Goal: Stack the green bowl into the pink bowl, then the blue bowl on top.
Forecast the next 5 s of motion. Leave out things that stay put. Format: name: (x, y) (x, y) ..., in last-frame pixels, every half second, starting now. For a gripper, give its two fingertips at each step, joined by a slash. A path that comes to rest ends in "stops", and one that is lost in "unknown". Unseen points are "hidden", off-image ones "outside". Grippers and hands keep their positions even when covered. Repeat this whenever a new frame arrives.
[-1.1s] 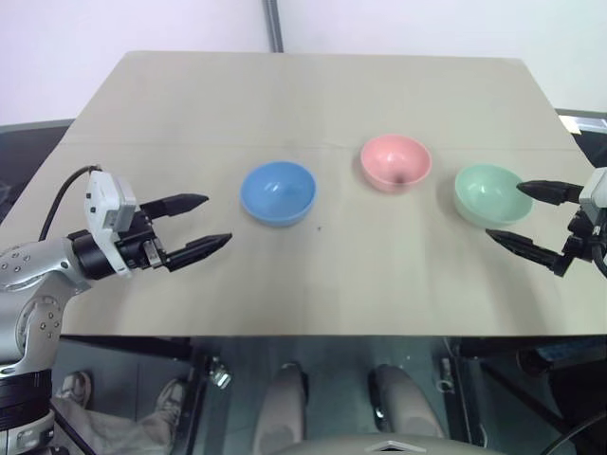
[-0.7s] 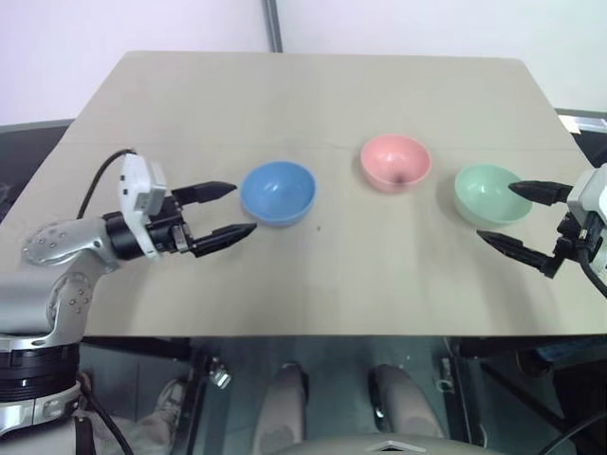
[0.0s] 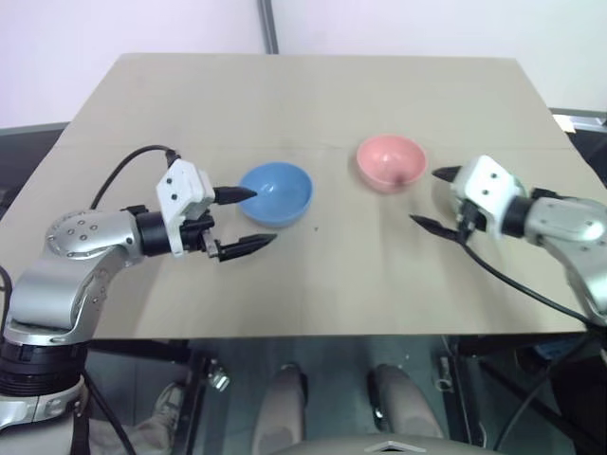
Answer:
pink bowl: (394, 163) (373, 183) (346, 207) (329, 224) (318, 214) (323, 213) (318, 213) (318, 213) (318, 213) (318, 214) (322, 217)
green bowl: (492, 194) (492, 194) (492, 194) (492, 194) (492, 194) (497, 192) (506, 187) (507, 185) (470, 174) (326, 182) (313, 214)
blue bowl: (277, 193) (277, 193) (277, 193) (274, 191) (262, 180) (259, 180) stops
left gripper: (258, 193)/(278, 235) (256, 208)/(273, 252) (246, 220)/(264, 264) (241, 224)/(260, 268) (244, 220)/(262, 263) (252, 214)/(270, 258) (257, 214)/(273, 260) (259, 212)/(274, 257) (250, 214)/(263, 260) (213, 208)/(230, 248) (217, 186)/(231, 226)
right gripper: (432, 173)/(409, 215) (383, 201)/(370, 231) (348, 238)/(344, 254) (328, 256)/(328, 267) (353, 217)/(348, 234) (432, 177)/(416, 200) (463, 180)/(439, 201) (476, 180)/(454, 205) (443, 191)/(432, 202) (322, 193)/(308, 215) (330, 178)/(315, 224)

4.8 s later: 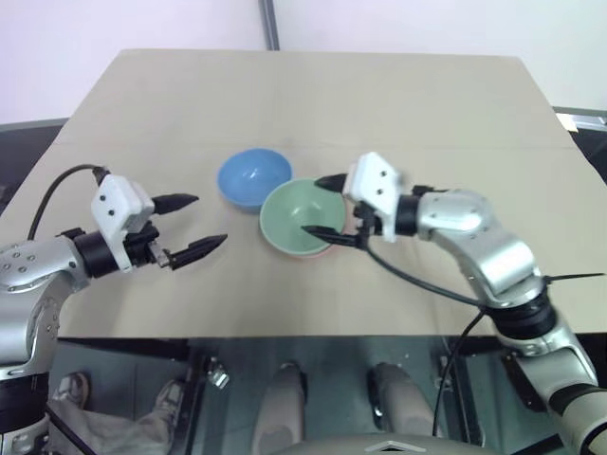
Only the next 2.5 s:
green bowl: (303, 216) (329, 210) stops
blue bowl: (253, 181) (256, 180) (258, 181) (278, 143) (310, 181) (325, 205)
left gripper: (199, 198)/(228, 235) (243, 167)/(235, 212) (243, 200)/(237, 214) (269, 168)/(272, 184) (298, 155)/(297, 186) (299, 129)/(303, 172)
right gripper: (314, 182)/(301, 227) (355, 173)/(338, 219) (374, 170)/(350, 215) (393, 168)/(367, 210) (418, 169)/(388, 210) (432, 179)/(402, 220)

